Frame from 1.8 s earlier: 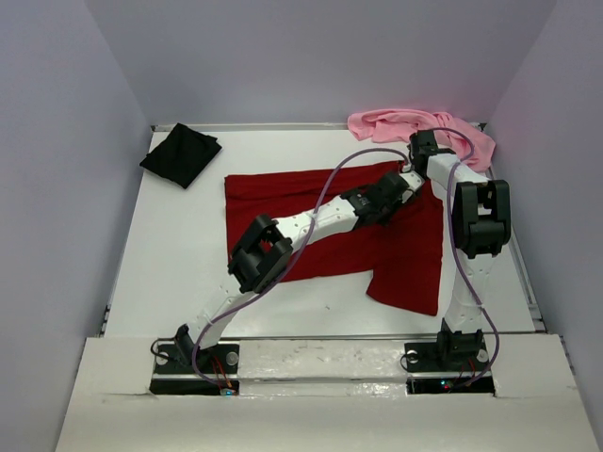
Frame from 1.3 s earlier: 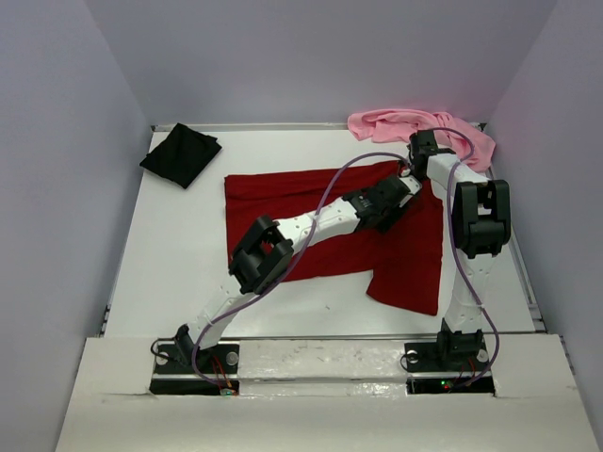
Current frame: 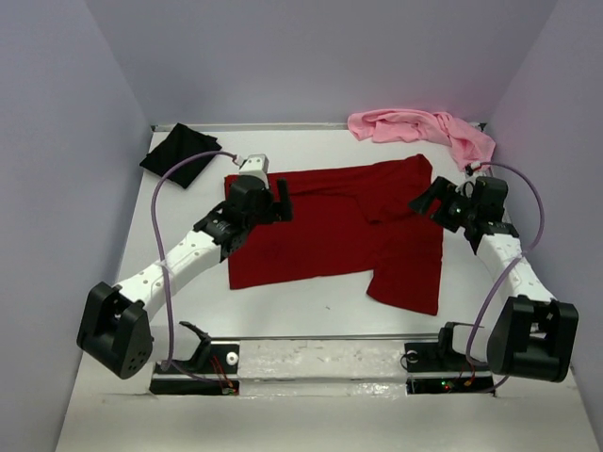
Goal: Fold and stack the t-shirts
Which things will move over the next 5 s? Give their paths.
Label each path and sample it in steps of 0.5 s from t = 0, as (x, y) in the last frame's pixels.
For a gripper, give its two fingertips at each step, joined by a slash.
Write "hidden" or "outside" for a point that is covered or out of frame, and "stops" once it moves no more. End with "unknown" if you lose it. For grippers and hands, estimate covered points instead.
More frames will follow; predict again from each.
robot's left gripper: (260, 205)/(290, 203) (243, 230)/(269, 222) (237, 250)/(260, 237) (239, 267)/(260, 250) (226, 282)/(245, 260) (233, 294)/(250, 271) (237, 290)/(246, 277) (236, 294)/(245, 279) (235, 284)/(238, 279) (236, 281)/(236, 281) (234, 267)/(234, 267)
robot's right gripper: (408, 202)/(429, 213) (421, 223)/(437, 237) (429, 234)/(442, 252) (436, 234)/(448, 253) (439, 238)/(452, 259) stops

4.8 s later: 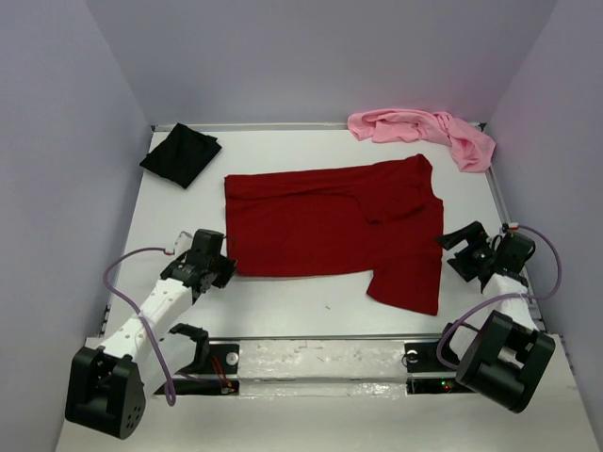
dark red t-shirt: (345, 227) (346, 226) (347, 225) (347, 225) (347, 225) (347, 223) (346, 219) (343, 218) (344, 215) (345, 208) (340, 202)
robot's left gripper: (233, 269)/(233, 269) (236, 263)/(236, 263) (236, 256)/(236, 256) (235, 254)/(235, 254) (235, 250)/(235, 250) (233, 251)/(233, 251) (226, 249)/(226, 249) (216, 247)/(216, 247) (216, 240)/(216, 240) (216, 224)/(216, 224) (218, 209)/(218, 209)
robot's right gripper: (436, 238)/(448, 258) (438, 241)/(450, 262) (437, 242)/(447, 260) (436, 244)/(441, 256) (432, 259)/(432, 259) (435, 254)/(435, 254) (438, 248)/(438, 248) (438, 245)/(438, 245) (439, 238)/(439, 238) (436, 225)/(436, 225) (433, 205)/(433, 205)

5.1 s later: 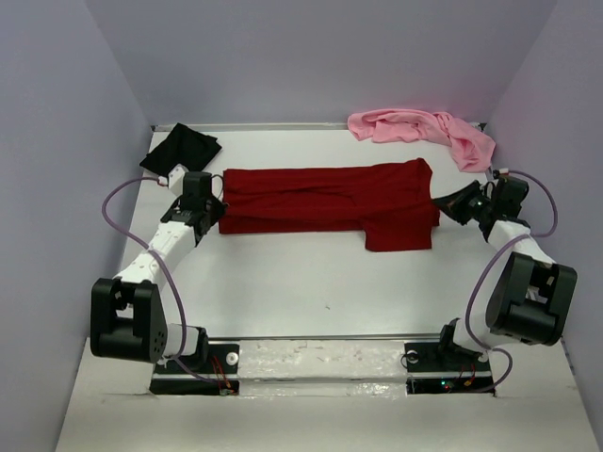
dark red t-shirt: (339, 201) (337, 198) (336, 197) (336, 195) (335, 194) (335, 194) (335, 194) (335, 194) (334, 191) stops
robot's left gripper: (218, 208)/(218, 208) (218, 201)/(218, 201) (220, 195)/(220, 195) (220, 184)/(220, 184) (221, 187)/(221, 187) (223, 192)/(223, 192) (224, 191)/(224, 191) (223, 189)/(223, 189) (222, 183)/(222, 183) (220, 178)/(229, 170) (212, 185)/(233, 169)
robot's right gripper: (433, 200)/(433, 200) (429, 185)/(429, 185) (428, 177)/(428, 177) (425, 174)/(425, 174) (422, 175)/(422, 175) (421, 176)/(421, 176) (418, 179)/(418, 179) (417, 178)/(417, 178) (419, 170)/(419, 170) (417, 161)/(422, 168) (418, 164)/(423, 171)

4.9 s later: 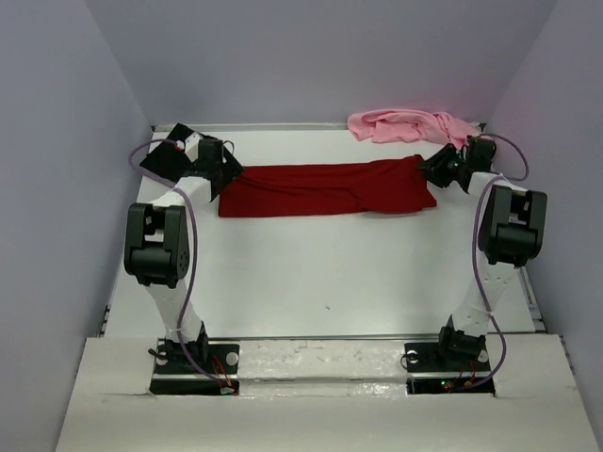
dark red t-shirt: (333, 188) (333, 188) (333, 188) (332, 188) (331, 188) (331, 189) (331, 192) (331, 198) (332, 209) (333, 222) (328, 229)
robot's left gripper: (215, 185)/(235, 169) (209, 185)/(230, 169) (199, 217)/(217, 200) (206, 212)/(223, 196) (212, 209)/(224, 197) (222, 209)/(223, 208) (223, 213)/(223, 213) (226, 217)/(226, 217) (224, 228)/(224, 228) (216, 235)/(216, 235) (209, 245)/(209, 245)
robot's right gripper: (416, 166)/(422, 173) (421, 170)/(427, 177) (429, 191)/(440, 203) (430, 194)/(440, 207) (427, 195)/(435, 207) (428, 203)/(428, 203) (429, 208)/(429, 208) (427, 218)/(427, 218) (434, 229)/(434, 229) (435, 246)/(435, 246) (443, 248)/(444, 249)

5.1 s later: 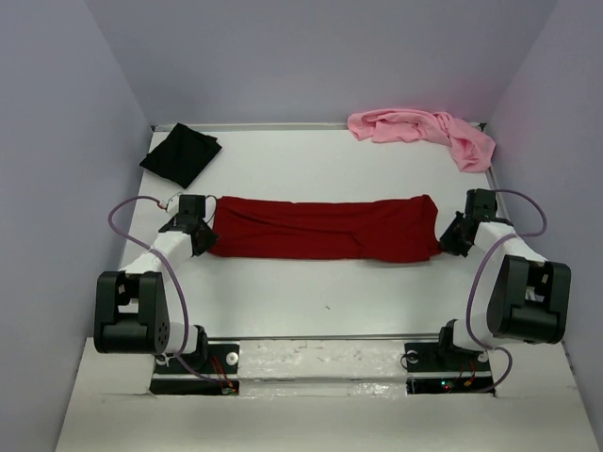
robot's left gripper: (207, 244)/(207, 244) (202, 250)/(213, 242) (200, 248)/(214, 239) (209, 221)/(223, 211) (263, 216)/(278, 211) (307, 217)/(321, 214) (330, 216)/(343, 215) (334, 217)/(347, 216) (327, 222)/(341, 221) (310, 227)/(328, 235) (318, 208)/(331, 221)
robot's right gripper: (444, 248)/(445, 249) (442, 248)/(449, 254) (450, 234)/(457, 240) (428, 218)/(434, 223) (418, 216)/(423, 219) (417, 234)/(417, 234) (422, 239)/(422, 239) stops

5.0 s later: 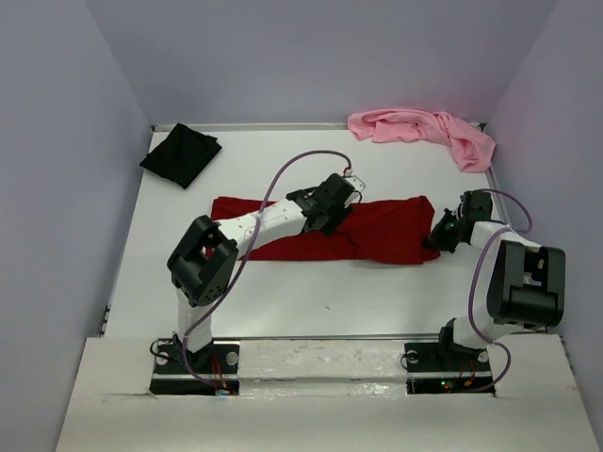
robot's left gripper: (315, 211)/(328, 224) (339, 171)/(356, 198) (339, 178)/(346, 210) (345, 202)/(350, 229) (342, 212)/(346, 240) (341, 215)/(346, 240) (341, 218)/(345, 235) (338, 220)/(341, 237) (340, 223)/(341, 229) (340, 228)/(340, 228) (341, 216)/(341, 216)

